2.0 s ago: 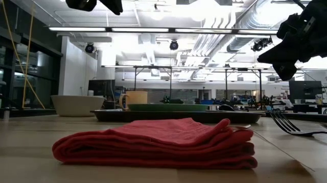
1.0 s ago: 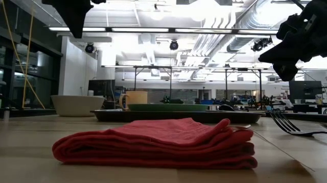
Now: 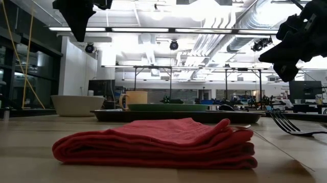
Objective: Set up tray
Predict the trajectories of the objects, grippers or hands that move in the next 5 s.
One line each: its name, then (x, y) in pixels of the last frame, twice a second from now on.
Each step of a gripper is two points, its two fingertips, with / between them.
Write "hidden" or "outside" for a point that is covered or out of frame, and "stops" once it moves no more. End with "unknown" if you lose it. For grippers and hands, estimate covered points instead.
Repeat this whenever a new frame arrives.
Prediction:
robot's left gripper: (81, 42)/(82, 42) (80, 41)/(85, 42) (72, 52)/(74, 56) (58, 66)/(60, 69) (61, 65)/(64, 64) (70, 73)/(72, 71) (69, 84)/(71, 82) (65, 89)/(66, 89) (67, 89)/(67, 89) (75, 95)/(75, 96) (69, 98)/(69, 99)
robot's right gripper: (261, 58)/(261, 58) (261, 58)/(261, 58) (261, 58)/(261, 58) (261, 58)/(261, 58) (260, 55)/(260, 55) (258, 51)/(258, 51) (258, 51)/(258, 51) (256, 52)/(256, 52) stops

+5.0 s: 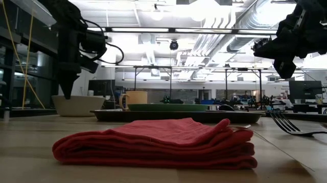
cream bowl: (78, 106) (78, 106) (76, 106) (66, 105) (65, 101) (70, 84) (93, 60) (118, 48) (144, 45) (163, 45) (175, 46)
robot's left gripper: (69, 98)/(69, 99) (70, 98)/(70, 99) (70, 99)/(70, 99) (70, 99)/(70, 99) (68, 91)/(68, 91) (73, 73)/(73, 73) (93, 42)/(93, 42) (113, 31)/(113, 31) (138, 28)/(138, 28) (158, 32)/(158, 32) (163, 31)/(163, 31)
robot's right gripper: (255, 53)/(255, 53) (255, 53)/(255, 53) (255, 53)/(255, 53) (255, 53)/(255, 53) (255, 53)/(255, 53) (255, 53)/(255, 53) (253, 48)/(253, 48) (251, 42)/(251, 42) (249, 42)/(249, 42) (242, 37)/(242, 37) (219, 36)/(219, 36)

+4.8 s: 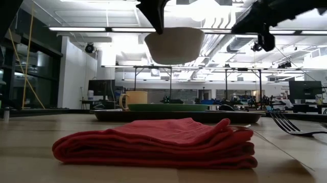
cream bowl: (174, 46) (176, 46) (177, 45) (180, 54) (185, 59) (190, 56) (189, 58) (190, 59) (191, 59) (194, 65) (197, 70)
robot's left gripper: (160, 33)/(160, 33) (163, 31)/(163, 31) (162, 31)/(162, 31) (162, 36)/(162, 36) (167, 45)/(167, 45) (173, 43)/(173, 43) (172, 44)/(172, 44) (173, 44)/(173, 44) (174, 44)/(173, 44) (171, 43)/(170, 44) (145, 48)/(144, 48)
robot's right gripper: (229, 32)/(229, 32) (206, 37)/(206, 37) (200, 47)/(201, 48) (199, 44)/(202, 49) (205, 51)/(208, 55) (202, 60)/(206, 64) (202, 65)/(205, 68) (203, 67)/(203, 67) (205, 69)/(205, 69) (208, 71)/(208, 71) (208, 71)/(208, 71)

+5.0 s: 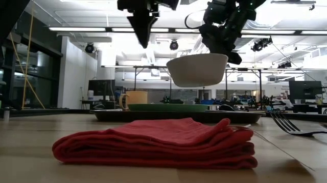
cream bowl: (197, 70) (196, 68) (195, 67) (191, 65) (183, 62) (176, 66) (174, 66) (172, 65) (171, 64) (168, 70) (168, 77)
robot's left gripper: (145, 48)/(144, 48) (140, 37)/(140, 36) (136, 28)/(135, 27) (116, 15)/(115, 14) (110, 22)/(110, 20) (109, 26)/(110, 23) (109, 31)/(109, 28) (106, 31)/(106, 28) (97, 36)/(97, 33) (91, 43)/(91, 40) (88, 44)/(88, 41)
robot's right gripper: (208, 71)/(208, 71) (207, 70)/(207, 70) (206, 70)/(206, 70) (201, 66)/(201, 66) (195, 65)/(195, 65) (189, 70)/(189, 70) (188, 70)/(188, 70) (186, 69)/(186, 69) (187, 69)/(187, 69) (184, 74)/(184, 74) (185, 84)/(185, 84)

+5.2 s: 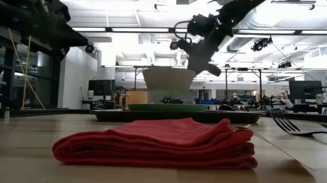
cream bowl: (169, 80) (168, 89) (168, 95) (169, 96) (168, 97) stops
robot's right gripper: (184, 79)/(184, 79) (178, 85)/(178, 85) (181, 89)/(181, 89) (182, 90)/(182, 90) (180, 88)/(180, 88) (179, 93)/(179, 93) stops

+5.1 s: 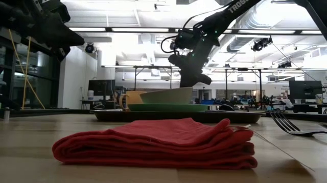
robot's left gripper: (84, 43)/(83, 40) (84, 43)/(83, 40) (84, 43)/(83, 40) (84, 44)/(83, 40) (84, 44)/(82, 41) (84, 44)/(83, 41) (83, 46)/(82, 42) (82, 47)/(81, 43) (80, 51)/(79, 47) (80, 51)/(79, 48) (82, 48)/(81, 44)
robot's right gripper: (180, 93)/(180, 93) (179, 93)/(179, 93) (179, 93)/(179, 93) (179, 92)/(181, 94) (178, 92)/(181, 93) (179, 84)/(181, 85) (186, 73)/(188, 74) (192, 64)/(194, 65) (202, 50)/(204, 51) (217, 43)/(219, 45) (234, 43)/(236, 45)

